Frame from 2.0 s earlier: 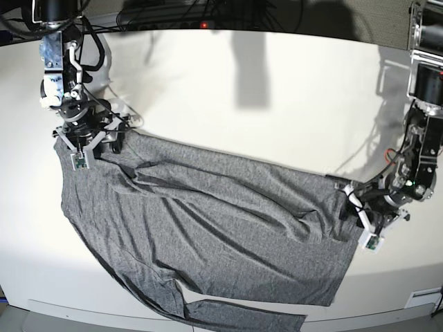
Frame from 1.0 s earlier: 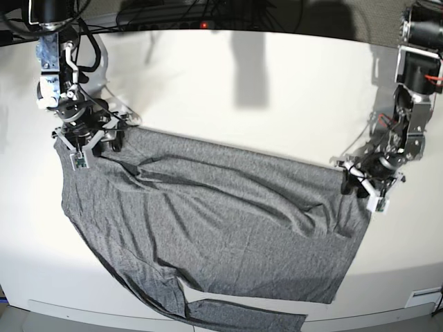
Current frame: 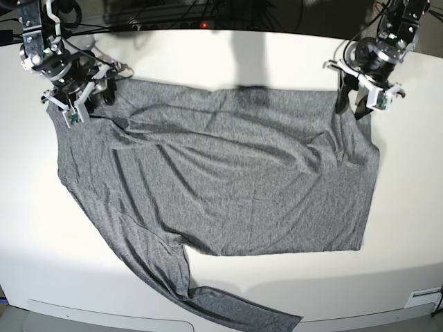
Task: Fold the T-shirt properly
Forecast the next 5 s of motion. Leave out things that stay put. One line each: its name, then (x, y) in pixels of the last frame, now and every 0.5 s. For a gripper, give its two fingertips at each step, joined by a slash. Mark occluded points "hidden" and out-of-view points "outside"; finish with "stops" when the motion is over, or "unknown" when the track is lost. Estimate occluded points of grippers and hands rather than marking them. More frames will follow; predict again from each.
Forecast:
grey long-sleeved T-shirt: (208, 174) (208, 158) (208, 146) (208, 144) (220, 139) (226, 134) (225, 130) stops
robot's left gripper: (343, 97)/(329, 90) (342, 66)/(327, 57) (340, 61)/(326, 52) (343, 58)/(328, 48) (381, 54)/(368, 45) (380, 52)/(367, 44) (366, 57)/(352, 48) (367, 72)/(351, 63) (370, 83)/(354, 74) (362, 131)/(344, 121) (374, 196)/(355, 188)
robot's right gripper: (115, 83)/(99, 92) (107, 68)/(92, 79) (107, 50)/(92, 61) (106, 52)/(90, 63) (108, 54)/(92, 64) (108, 53)/(92, 64) (109, 57)/(93, 67) (110, 59)/(93, 69) (115, 76)/(98, 87) (132, 109)/(113, 119) (142, 156)/(121, 163)

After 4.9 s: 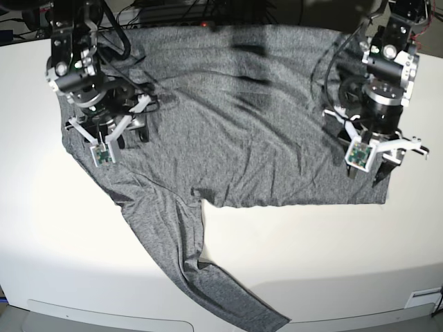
grey long-sleeved T-shirt: (225, 130) (225, 130) (225, 130) (225, 130) (225, 130) (226, 131) (228, 131) (231, 131) (232, 131) (232, 132) (228, 146)
robot's left gripper: (370, 183)/(351, 175) (390, 200)/(374, 192) (401, 215)/(389, 211) (390, 209)/(380, 210) (380, 197)/(370, 198) (373, 195)/(373, 195) (347, 202)/(346, 202) (344, 203)/(344, 202) (344, 202)/(344, 202) (346, 207)/(345, 207) (352, 236)/(351, 236)
robot's right gripper: (146, 146)/(126, 153) (141, 159)/(120, 165) (141, 155)/(121, 161) (140, 151)/(120, 158) (140, 149)/(120, 155) (138, 176)/(117, 183) (131, 207)/(105, 210) (132, 205)/(109, 206) (121, 211)/(121, 211) (114, 219)/(114, 219) (108, 247)/(108, 247)

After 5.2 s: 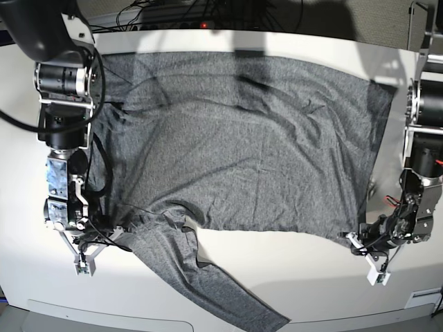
grey long-sleeved T-shirt: (226, 155) (217, 156) (213, 150) (209, 144) (207, 136) (206, 131) (205, 127) (203, 123) stops
robot's left gripper: (353, 249)/(353, 249) (357, 239)/(357, 239) (375, 243)/(374, 243) (370, 207)/(369, 206) (392, 206)/(391, 205) (384, 171)/(383, 171) (385, 178)/(384, 178) (384, 153)/(383, 152) (379, 128)/(378, 127) (376, 107)/(375, 107) (382, 113)/(375, 108)
robot's right gripper: (107, 248)/(107, 248) (93, 239)/(92, 239) (84, 222)/(84, 222) (76, 196)/(75, 196) (79, 181)/(78, 181) (83, 165)/(82, 166) (52, 160)/(52, 161) (49, 150)/(49, 150) (56, 126)/(55, 126) (57, 115)/(57, 115) (65, 113)/(49, 117)

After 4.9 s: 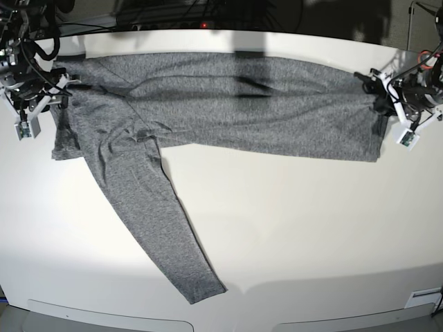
robot's left gripper: (379, 109)/(375, 107) (384, 135)/(374, 129) (362, 182)/(351, 178) (361, 179)/(351, 175) (355, 175)/(345, 171) stops
robot's right gripper: (65, 113)/(49, 117) (71, 138)/(56, 142) (94, 248)/(78, 248) (165, 280)/(151, 280) (171, 252)/(156, 250) (157, 236)/(143, 234) (198, 195)/(184, 199) (212, 155)/(197, 162) (199, 220)/(182, 225) (225, 239)/(209, 242) (211, 252)/(195, 255)

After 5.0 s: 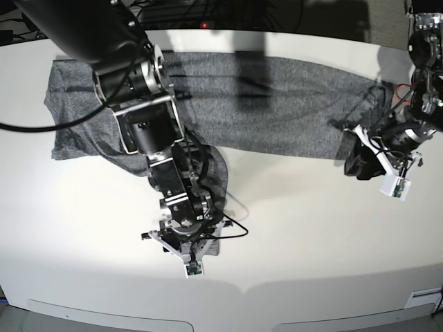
robot's left gripper: (355, 174)/(345, 170) (355, 175)/(345, 170) (355, 175)/(345, 170) (355, 175)/(345, 170) (355, 175)/(345, 170) (355, 175)/(345, 170) (355, 175)/(345, 170) (359, 182)/(348, 177) (365, 210)/(354, 206) (314, 205)/(305, 201) (313, 197)/(304, 194)
robot's right gripper: (211, 252)/(195, 255) (223, 233)/(208, 237) (235, 244)/(220, 248) (210, 234)/(195, 238) (261, 212)/(248, 221) (303, 174)/(295, 188) (318, 156)/(312, 171) (312, 216)/(301, 228) (223, 250)/(209, 256) (150, 201)/(136, 204) (144, 193)/(131, 196)

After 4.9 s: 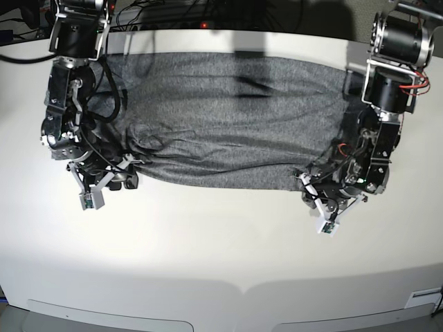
robot's left gripper: (313, 196)/(303, 193) (314, 220)/(304, 216) (311, 204)/(303, 201) (309, 206)/(308, 206) (309, 206)/(309, 206) (309, 206)/(309, 206) (309, 206)/(309, 206) (309, 206)/(309, 206) (309, 207)/(309, 206) (308, 220)/(307, 220) (331, 224)/(330, 223)
robot's right gripper: (144, 193)/(130, 196) (144, 193)/(130, 196) (144, 193)/(130, 196) (142, 193)/(129, 196) (130, 180)/(117, 184) (128, 174)/(128, 174) (133, 170)/(122, 174) (152, 170)/(143, 178) (139, 184)/(138, 185) (131, 202)/(131, 202) (120, 192)/(119, 192)

